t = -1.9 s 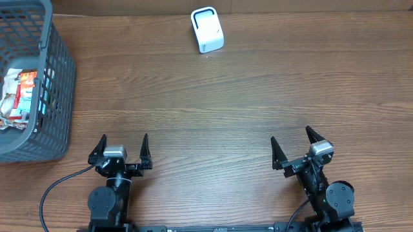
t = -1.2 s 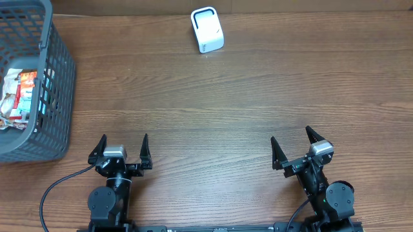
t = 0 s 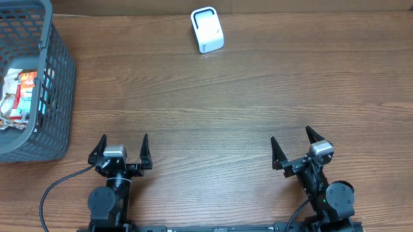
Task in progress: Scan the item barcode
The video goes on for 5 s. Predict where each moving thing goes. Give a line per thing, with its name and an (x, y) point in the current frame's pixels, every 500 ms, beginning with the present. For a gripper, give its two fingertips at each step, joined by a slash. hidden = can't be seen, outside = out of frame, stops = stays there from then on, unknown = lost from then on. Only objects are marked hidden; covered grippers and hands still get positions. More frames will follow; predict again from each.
robot's left gripper: (107, 136)/(141, 136) (107, 136)/(141, 136) (104, 136)/(139, 135) (109, 139)/(145, 141) (88, 124)/(132, 130) (90, 75)/(133, 82) (14, 39)/(64, 40) outside outside/(28, 85) (18, 98)/(47, 94) (28, 100)/(56, 96)

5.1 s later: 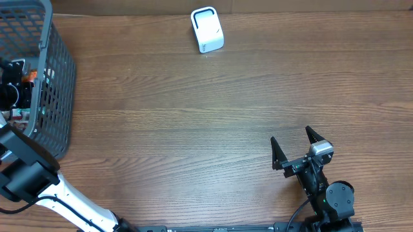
teal packet: (32, 95) (32, 95) (32, 95) (32, 95) (31, 93) (29, 90) hidden (31, 59) (123, 70) (199, 103) (226, 116)
small orange pack: (28, 81) (28, 81) hidden hidden hidden (28, 77) hidden (16, 41) (117, 53) hidden hidden
robot's left gripper: (28, 100)/(55, 96) (24, 88)/(54, 86) (24, 88)/(55, 87) (30, 93)/(60, 93) (37, 95)/(55, 95) (27, 90)/(46, 88) outside (20, 61)/(45, 54) (113, 68)/(136, 65) (188, 96)/(207, 95) (219, 113)/(236, 113)

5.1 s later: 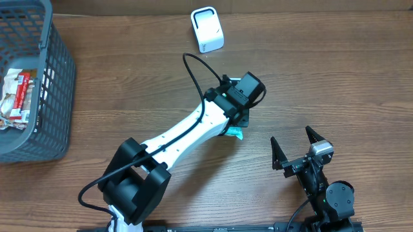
robot's left gripper: (221, 114)/(238, 115) (221, 118)/(244, 118) (216, 115)/(248, 116) (220, 100)/(255, 103) (225, 102)/(247, 104) (220, 103)/(240, 103) (223, 111)/(241, 111) (224, 112)/(240, 112) stops

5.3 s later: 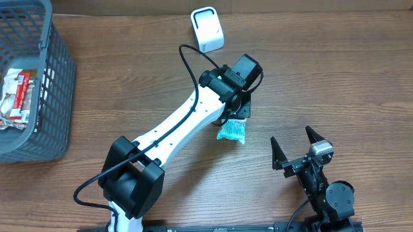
small orange pack: hidden hidden hidden (182, 100) (184, 113) (186, 114) hidden (186, 114) stops
robot's left gripper: (231, 111)/(239, 111) (233, 105)/(233, 105) (191, 97)/(191, 97) (178, 106)/(178, 106) (180, 115)/(181, 115) (179, 115)/(187, 118) (173, 113)/(194, 120) (171, 107)/(189, 107) (175, 111)/(196, 112) (182, 117)/(189, 117) (180, 116)/(191, 117)

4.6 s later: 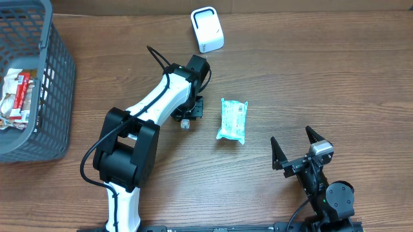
robot's left gripper: (182, 117)/(188, 117) (180, 117)/(190, 118) (175, 119)/(195, 121) (169, 93)/(195, 93) (195, 110)/(198, 110) (212, 125)/(214, 125) (220, 125)/(223, 125) (202, 101)/(216, 101) (208, 106)/(233, 108) (219, 114)/(250, 118) (222, 115)/(253, 121)

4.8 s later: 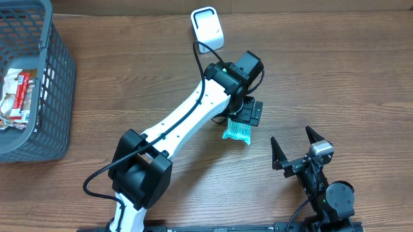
teal packet: (239, 121) (239, 121) (239, 121) (238, 122) (226, 115) (202, 118) (196, 119) stops
small orange pack: hidden (186, 114) hidden hidden (186, 114) (173, 112) hidden (161, 110) stops
jar with green lid: hidden hidden hidden hidden (229, 120) (229, 120) (229, 120) (231, 121) (252, 132) (258, 136) (258, 136)
robot's left gripper: (222, 115)/(254, 120) (222, 116)/(254, 120) (219, 115)/(245, 116) (232, 119)/(236, 120) (223, 112)/(224, 112) (206, 103)/(206, 103) (200, 103)/(201, 103) (211, 106)/(211, 106) (241, 124)/(242, 124) (171, 99)/(191, 101) (182, 115)/(197, 118)

